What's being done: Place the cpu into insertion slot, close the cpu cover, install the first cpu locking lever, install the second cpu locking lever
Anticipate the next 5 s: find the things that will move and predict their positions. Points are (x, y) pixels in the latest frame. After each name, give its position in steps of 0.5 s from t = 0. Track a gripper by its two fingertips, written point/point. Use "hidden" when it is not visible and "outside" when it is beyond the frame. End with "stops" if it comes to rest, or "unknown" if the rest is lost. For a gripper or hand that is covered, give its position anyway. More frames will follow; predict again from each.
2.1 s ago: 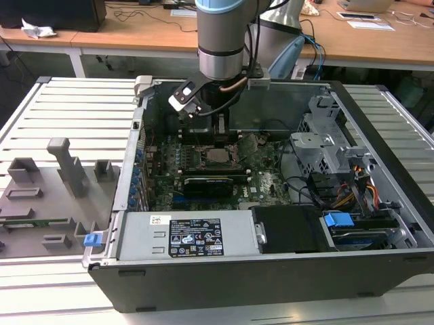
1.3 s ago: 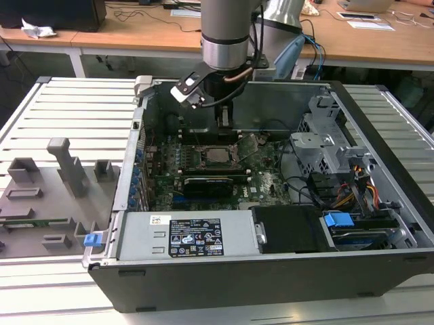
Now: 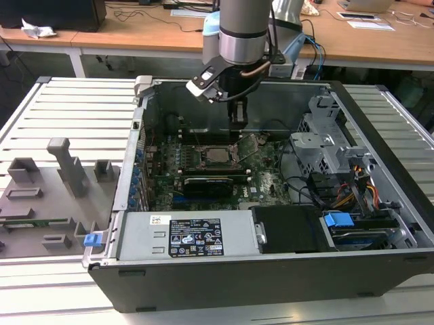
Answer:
gripper: (234, 138)/(234, 138) (237, 137)/(237, 137) (239, 136)/(239, 136) (250, 136)/(250, 136) (260, 136)/(260, 136) (264, 139)/(264, 139) (266, 141)/(266, 141) (263, 143)/(263, 142) (262, 143)/(262, 142) (259, 143)/(259, 142) (256, 143)/(256, 143)

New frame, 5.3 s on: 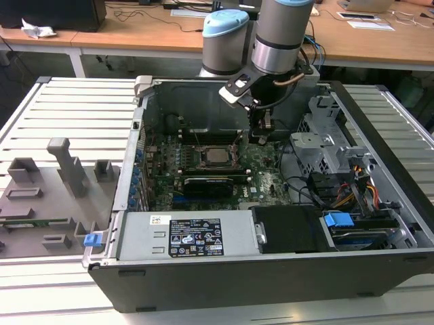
metal CPU socket cover: (241, 145) (241, 144) (239, 144) (238, 144) (237, 144) (236, 144) (234, 144) (233, 144) (226, 149) (219, 155) (219, 155)
gripper: (253, 143)/(253, 143) (251, 143)/(251, 143) (249, 143)/(249, 143) (247, 143)/(247, 143) (246, 143)/(246, 143) (244, 143)/(244, 143) (243, 143)/(243, 143) (243, 143)/(242, 143) (241, 143)/(241, 143) (238, 143)/(238, 143) (233, 144)/(233, 144)

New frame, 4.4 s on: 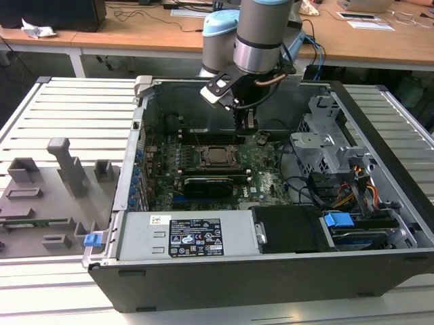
gripper: (239, 143)/(239, 143) (234, 144)/(234, 144) (228, 145)/(228, 145) (224, 145)/(224, 145) (219, 146)/(218, 145) (217, 146)/(217, 145) (217, 143)/(217, 143) (217, 138)/(217, 138) (218, 130)/(218, 130) stops

